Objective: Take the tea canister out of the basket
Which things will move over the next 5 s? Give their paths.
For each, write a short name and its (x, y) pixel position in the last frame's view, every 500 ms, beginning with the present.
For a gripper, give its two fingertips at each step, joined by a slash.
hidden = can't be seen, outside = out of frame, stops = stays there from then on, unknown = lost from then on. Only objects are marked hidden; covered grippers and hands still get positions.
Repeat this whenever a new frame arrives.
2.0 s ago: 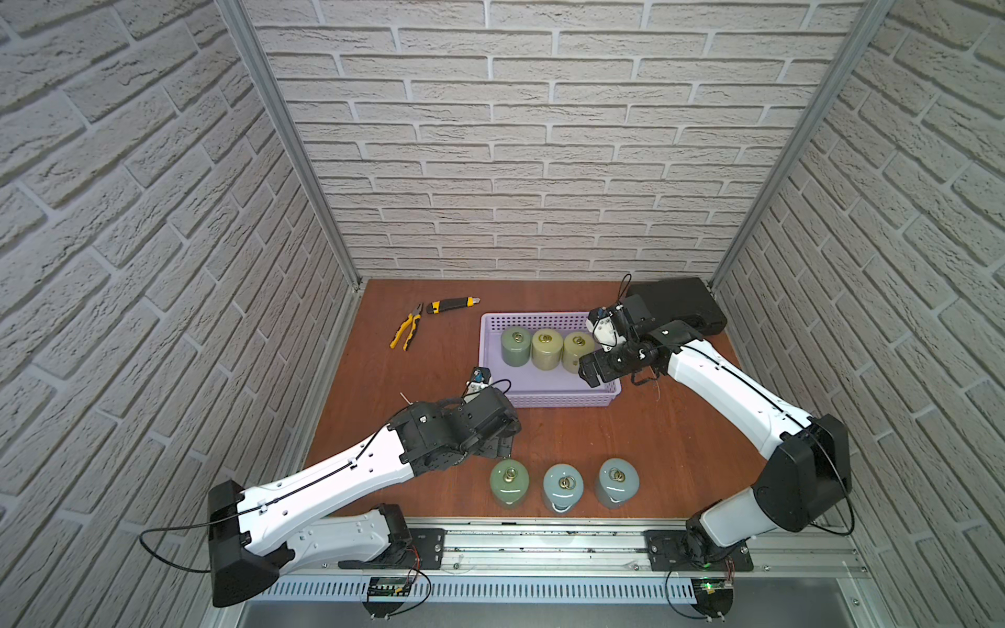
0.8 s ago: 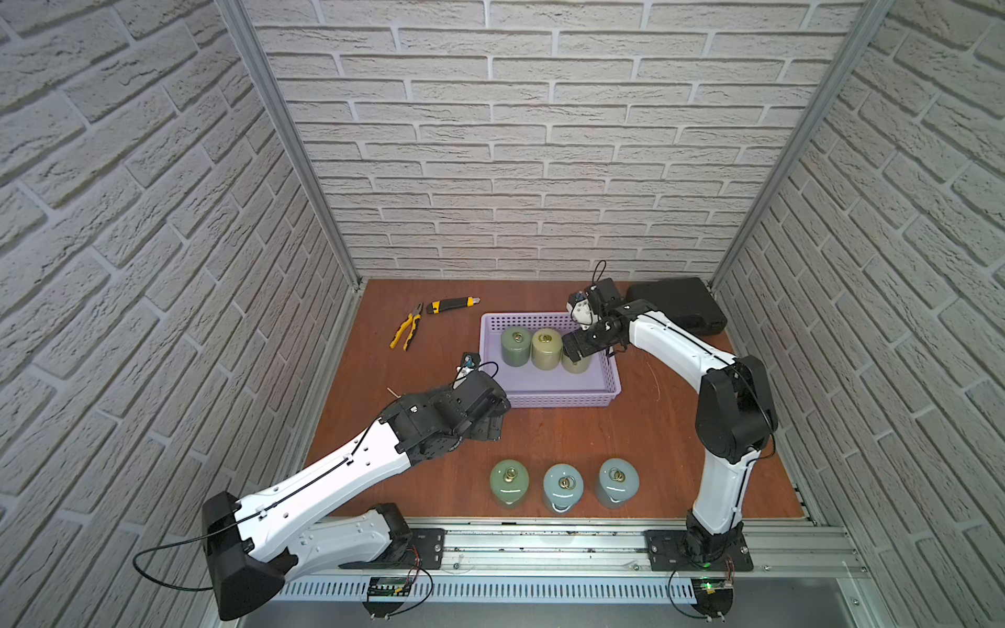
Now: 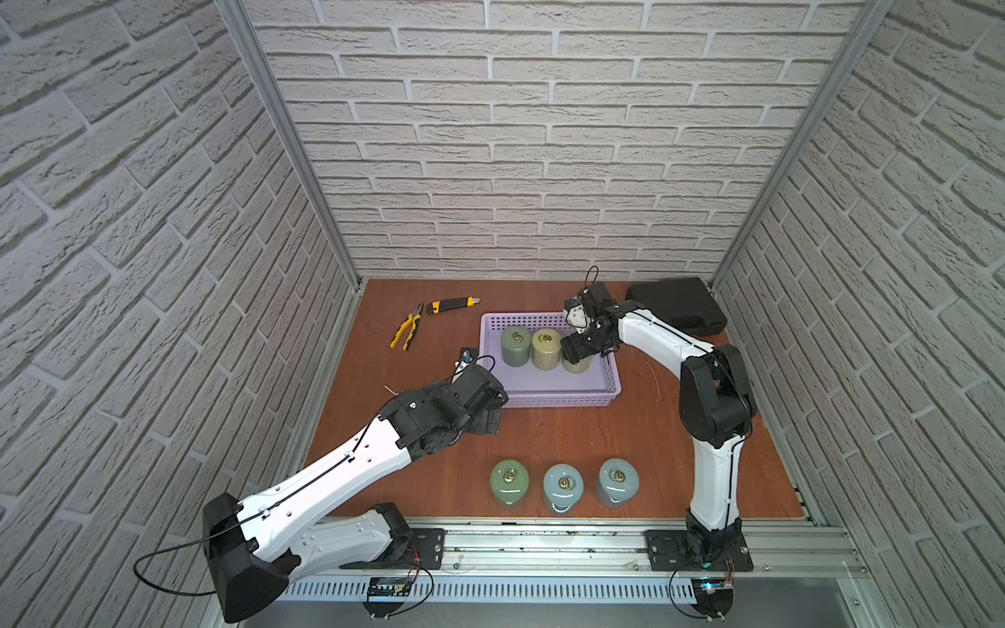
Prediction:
yellow-green tea canister: (576, 353) (580, 351) (584, 348) (590, 345) (590, 364) (581, 396) (571, 414) (557, 425) (552, 432) stops
robot's right gripper: (565, 355)/(591, 345) (566, 355)/(592, 346) (572, 348)/(602, 342) (577, 342)/(608, 338) (579, 362)/(612, 355) (571, 397)/(603, 386) (557, 420)/(589, 405) (542, 431)/(573, 415) (542, 439)/(573, 424) (538, 444)/(569, 430) (536, 445)/(572, 429)

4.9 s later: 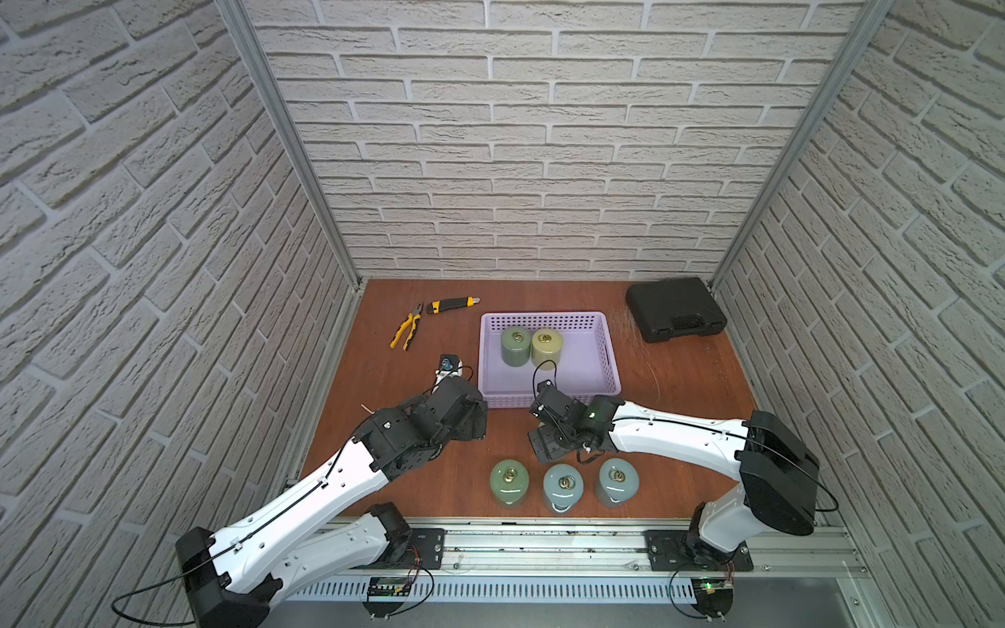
robot's left gripper: (435, 405)/(480, 408) (433, 398)/(478, 401) (454, 374)/(496, 382) (479, 350)/(516, 364) (489, 341)/(521, 359) (494, 335)/(524, 355) (497, 334)/(526, 353) (499, 334)/(529, 350) stops
robot's right gripper: (535, 446)/(572, 430) (534, 434)/(572, 417) (545, 425)/(582, 406) (565, 413)/(603, 397) (581, 412)/(621, 396) (586, 409)/(626, 393) (587, 407)/(628, 392) stops

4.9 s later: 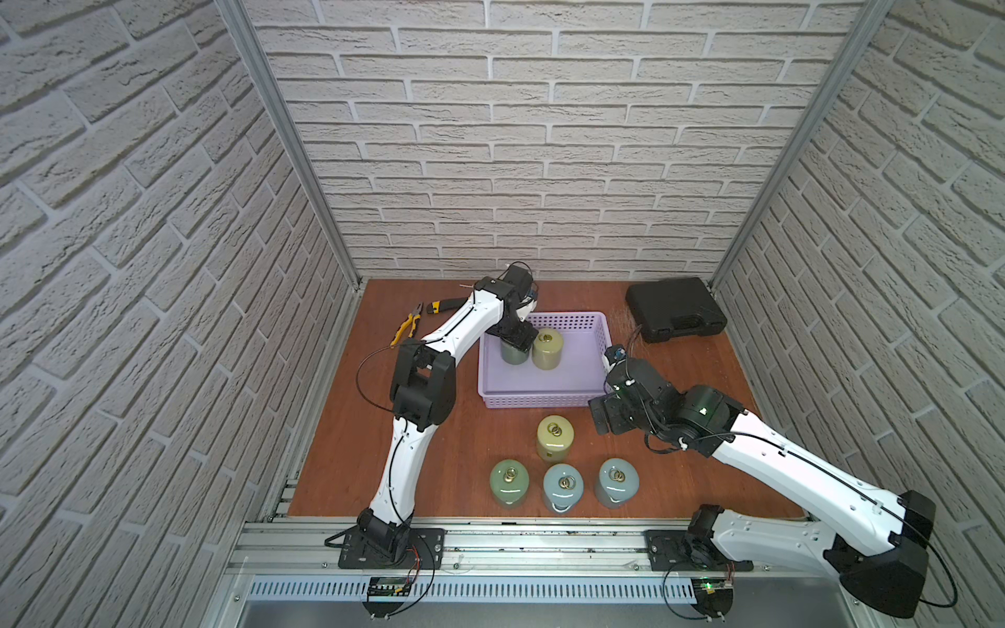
dark green tea canister: (515, 344) (513, 353) (511, 362) (509, 374) (509, 400) (510, 415) (510, 424) (510, 430) stops
robot's left gripper: (503, 335)/(529, 348) (497, 325)/(526, 339) (494, 335)/(525, 350) (495, 361)/(527, 378) (494, 387)/(527, 407) (493, 401)/(525, 421) (493, 412)/(525, 430) (493, 420)/(525, 438) stops

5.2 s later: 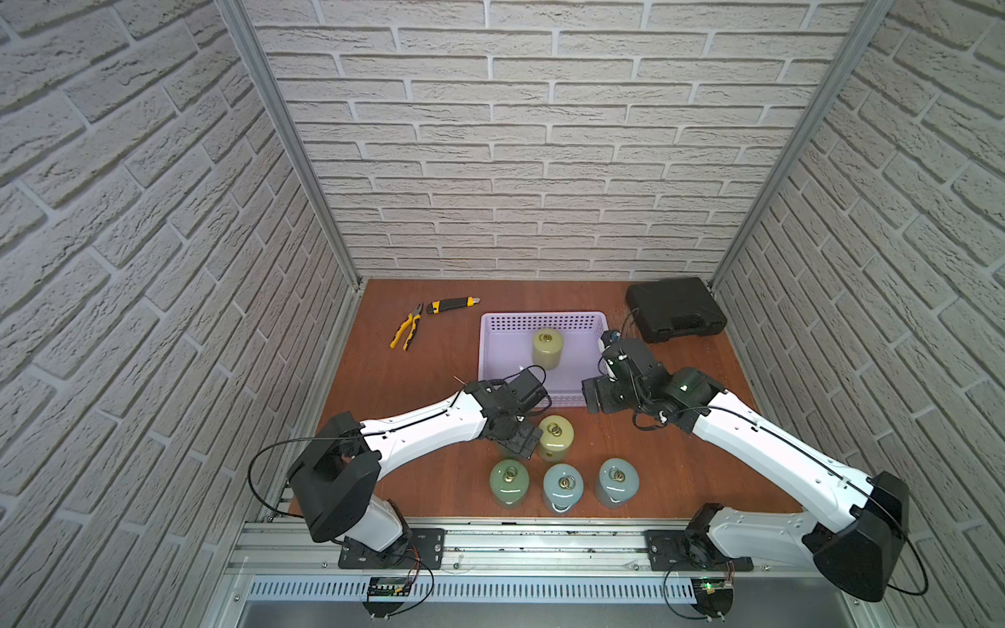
yellow-green tea canister: (546, 349) (546, 349) (546, 349) (546, 349) (546, 349) (546, 349) (546, 349) (548, 350) (551, 346) (557, 334) (572, 346)
robot's left gripper: (494, 425)/(530, 446) (491, 421)/(527, 440) (482, 412)/(521, 430) (468, 402)/(509, 416) (457, 405)/(499, 417) (454, 407)/(496, 417) stops
robot's right gripper: (584, 391)/(624, 381) (563, 369)/(598, 357) (550, 359)/(583, 346) (540, 349)/(572, 336) (534, 348)/(564, 335) (532, 349)/(561, 336) (534, 349)/(560, 338) (536, 349)/(562, 338) (539, 346)/(565, 335) (544, 332)/(573, 321) (557, 344)/(587, 333)

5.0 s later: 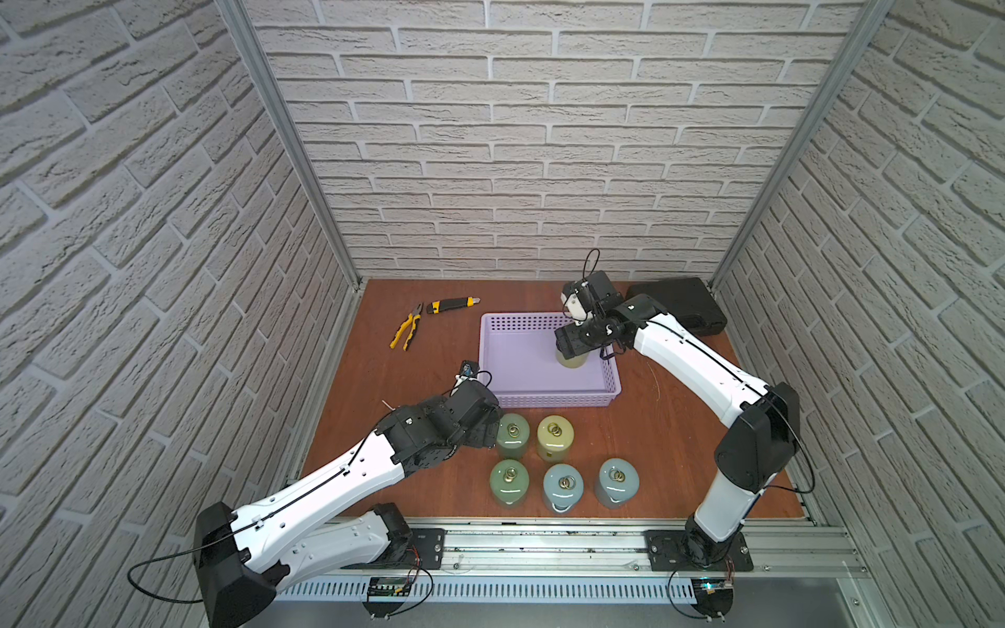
yellow-green tea canister: (573, 347) (586, 371) (594, 397) (597, 413) (598, 423) (597, 428) stops
robot's right gripper: (559, 345)/(589, 335) (572, 369)/(604, 357) (580, 395)/(613, 383) (585, 411)/(619, 400) (589, 427)/(623, 417) (584, 425)/(618, 418) (581, 428)/(614, 422) (580, 429)/(613, 424) (581, 431)/(614, 426) (578, 431)/(617, 425) (577, 413)/(617, 407)

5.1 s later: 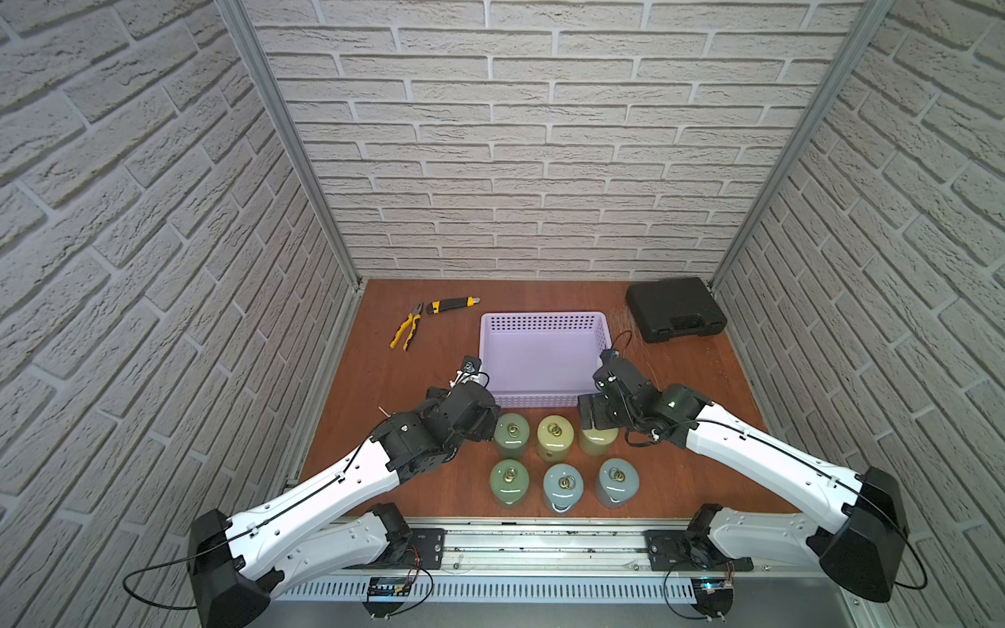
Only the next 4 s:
robot's left gripper: (447, 395)/(490, 406) (420, 376)/(464, 384) (374, 363)/(420, 363) (372, 363)/(415, 362) (385, 375)/(422, 375) (388, 364)/(425, 365) stops
robot's right gripper: (578, 409)/(619, 403) (598, 391)/(640, 380) (637, 368)/(681, 363) (645, 371)/(686, 373) (640, 366)/(680, 367) (635, 359)/(672, 357) stops

